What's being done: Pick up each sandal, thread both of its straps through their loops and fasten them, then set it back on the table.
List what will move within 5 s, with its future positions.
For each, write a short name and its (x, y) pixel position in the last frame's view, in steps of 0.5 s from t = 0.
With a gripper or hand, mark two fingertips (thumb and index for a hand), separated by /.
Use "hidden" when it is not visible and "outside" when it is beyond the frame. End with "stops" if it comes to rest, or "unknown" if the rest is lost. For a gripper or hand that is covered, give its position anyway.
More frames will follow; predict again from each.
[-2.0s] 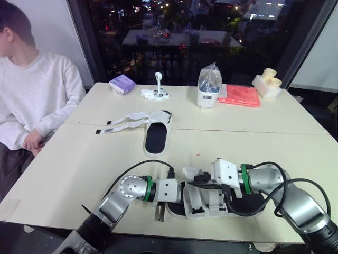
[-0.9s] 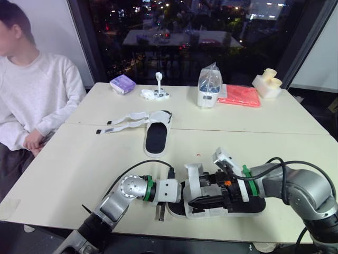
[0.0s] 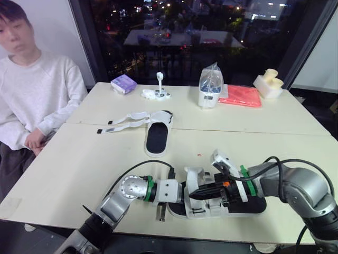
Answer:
right gripper: (188, 196)/(190, 194) (191, 200)/(193, 198) (191, 199)/(193, 197) (192, 199)/(194, 196) (193, 198)/(195, 195) (194, 197)/(196, 194) (193, 198)/(197, 193) (192, 199)/(198, 192) (195, 205)/(201, 195) (197, 207)/(202, 196) (198, 206)/(203, 194)

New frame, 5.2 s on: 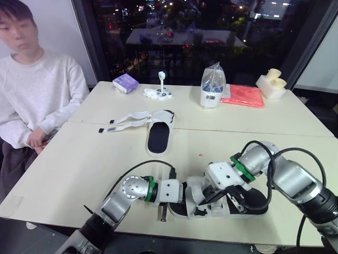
right gripper: (199, 205)/(203, 193) (196, 204)/(199, 191) (195, 208)/(199, 195) (198, 217)/(202, 207) (196, 220)/(199, 218) (193, 212)/(198, 200) (193, 208)/(199, 191) (194, 209)/(196, 207) (200, 217)/(202, 205) (206, 227)/(206, 201) (207, 235)/(207, 202)

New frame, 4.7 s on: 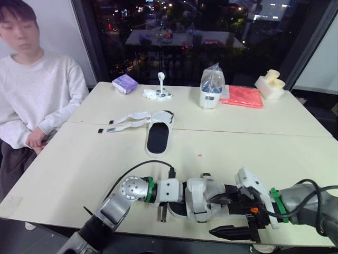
white sandal with black insole: (217, 200) (217, 200) (217, 200) (217, 200) (215, 200) (213, 201) (213, 202) (214, 208) (219, 210) stops
left gripper: (197, 197)/(197, 201) (197, 197)/(197, 201) (197, 197)/(197, 201) (196, 197)/(196, 201) (196, 197)/(196, 200) (195, 197)/(195, 200) (195, 198)/(195, 201) (194, 208)/(194, 212) (197, 214)/(197, 217) stops
right gripper: (209, 231)/(208, 201) (206, 237)/(206, 203) (203, 242)/(205, 208) (200, 246)/(205, 214) (197, 246)/(201, 214) (193, 247)/(198, 214) (195, 231)/(197, 226) (208, 245)/(210, 241) (205, 214)/(208, 206) (200, 198)/(202, 192) (199, 188)/(201, 166)
hand on the left: (42, 146)/(39, 155) (42, 146)/(38, 155) (41, 146)/(38, 155) (41, 147)/(37, 155) (39, 148)/(36, 156) (37, 149)/(34, 157) (37, 149)/(33, 157) (36, 149)/(32, 158) (41, 147)/(37, 156) stops
hand on the right: (29, 139)/(27, 147) (29, 139)/(27, 147) (28, 139)/(27, 147) (28, 140)/(26, 147) (26, 140)/(24, 148) (24, 141)/(22, 149) (23, 141)/(22, 149) (22, 142)/(21, 149) (28, 140)/(26, 147) stops

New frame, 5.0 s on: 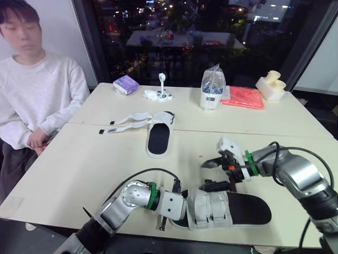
right gripper: (199, 188)/(201, 166) (195, 177)/(198, 160) (194, 195)/(194, 178) (188, 196)/(188, 182) (184, 194)/(184, 188) (183, 196)/(183, 185) (181, 194)/(181, 188) (189, 181)/(190, 178) (188, 184)/(189, 178) (183, 193)/(183, 184) (181, 192)/(181, 187)
hand on the left: (43, 147)/(40, 155) (43, 147)/(40, 155) (43, 147)/(40, 155) (43, 147)/(40, 155) (43, 147)/(40, 155) (43, 147)/(40, 155) (43, 147)/(39, 155) (43, 147)/(40, 155) (43, 147)/(40, 155) (28, 131)/(28, 137) (21, 116)/(19, 123)
hand on the right: (30, 140)/(29, 147) (30, 140)/(29, 147) (30, 140)/(29, 147) (30, 140)/(29, 147) (30, 140)/(29, 147) (30, 140)/(29, 147) (30, 140)/(28, 147) (30, 140)/(28, 147) (30, 140)/(29, 147) (29, 123)/(28, 128) (46, 122)/(46, 127)

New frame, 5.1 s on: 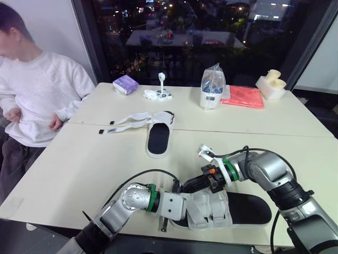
white sandal with black insole: (219, 210) (219, 207) (218, 205) (218, 205) (218, 205) (210, 203) (208, 205) (206, 204) (205, 204) (209, 191) (230, 141)
white sandal with black insole: (158, 133) (158, 133) (157, 132) (156, 132) (156, 132) (149, 131) (148, 129) (148, 129) (147, 129) stops
left gripper: (199, 213)/(199, 216) (199, 212)/(199, 215) (199, 210)/(199, 213) (199, 210)/(199, 213) (199, 210)/(199, 214) (190, 207)/(190, 210) (164, 182)/(164, 184) (161, 174)/(161, 176) (159, 169)/(159, 171) (160, 167)/(160, 169) (162, 165)/(162, 167)
right gripper: (180, 192)/(181, 188) (188, 176)/(190, 173) (191, 175)/(192, 173) (194, 175)/(196, 169) (199, 165)/(205, 153) (223, 165)/(228, 145) (230, 179)/(229, 155) (216, 190)/(212, 174) (200, 198)/(194, 189) (195, 183)/(192, 179) (220, 125)/(219, 119)
hand on the left: (20, 113)/(18, 120) (17, 113)/(16, 121) (16, 113)/(15, 122) (15, 114)/(14, 122) (14, 114)/(13, 123) (3, 120)/(3, 128) outside outside outside outside outside
hand on the right: (51, 122)/(51, 128) (46, 121)/(45, 125) (45, 122)/(45, 126) (45, 122)/(44, 127) (44, 123)/(44, 127) (35, 126)/(34, 131) (33, 122)/(32, 126) (32, 123)/(32, 128) (31, 124)/(31, 128) stops

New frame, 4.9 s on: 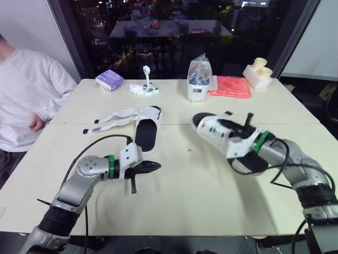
white sandal with black insole: (229, 142) (233, 138) (237, 138) (242, 139) (245, 139) (245, 139) (246, 139) (246, 139) (246, 139) (245, 139) (243, 139)
white sandal with black insole: (146, 129) (143, 130) (144, 129) (146, 129) (148, 128) (147, 128) (152, 132) (174, 153) (185, 175) (182, 186) (179, 185)
left gripper: (161, 165)/(161, 167) (163, 165)/(163, 167) (158, 146)/(159, 152) (152, 128)/(155, 138) (146, 112)/(151, 126) (146, 106)/(150, 118) (154, 115)/(155, 121) (180, 140)/(178, 145) (193, 164)/(190, 168) (183, 171)/(177, 181) (159, 150)/(151, 173)
right gripper: (218, 125)/(216, 120) (230, 122)/(230, 116) (221, 134)/(226, 123) (212, 147)/(222, 131) (206, 154)/(220, 136) (204, 155)/(218, 137) (209, 153)/(224, 135) (222, 147)/(237, 130) (228, 146)/(245, 129) (225, 151)/(241, 135) (219, 159)/(233, 141)
hand on the left: outside outside outside outside (22, 124)/(25, 130) (24, 129)/(25, 137) (25, 129)/(27, 138) (26, 129)/(28, 138) (26, 129)/(28, 138) (25, 130)/(27, 139) (23, 131)/(25, 140)
hand on the right: (30, 124)/(30, 129) (25, 127)/(25, 132) (17, 108)/(15, 108) (10, 89)/(6, 85) (10, 98)/(4, 96) (22, 134)/(20, 146) (26, 133)/(28, 145) (27, 132)/(29, 145) (27, 132)/(30, 145) (26, 133)/(28, 146) (24, 135)/(26, 148)

